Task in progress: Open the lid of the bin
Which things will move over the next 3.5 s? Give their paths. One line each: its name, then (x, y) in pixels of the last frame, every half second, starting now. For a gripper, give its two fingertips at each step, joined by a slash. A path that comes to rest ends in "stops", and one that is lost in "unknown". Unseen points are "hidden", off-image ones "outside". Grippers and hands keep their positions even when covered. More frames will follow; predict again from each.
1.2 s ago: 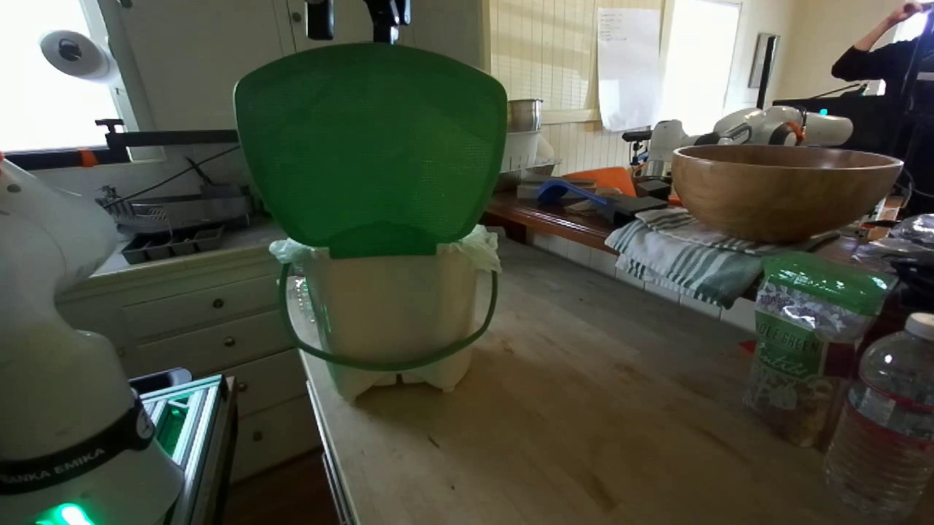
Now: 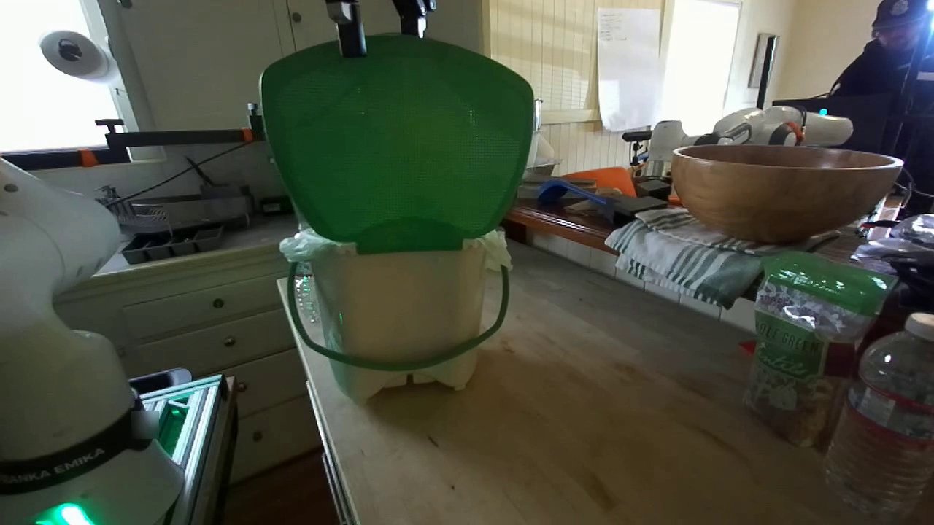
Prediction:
white bin with green lid: (398, 213) (426, 211) (454, 219) stops
gripper: (356, 57)/(412, 60) (372, 68)/(436, 56) (378, 61)/(449, 45) (373, 48)/(446, 31) (369, 42)/(444, 24) (367, 24)/(436, 8) (349, 16)/(408, 14) outside/(366, 6)

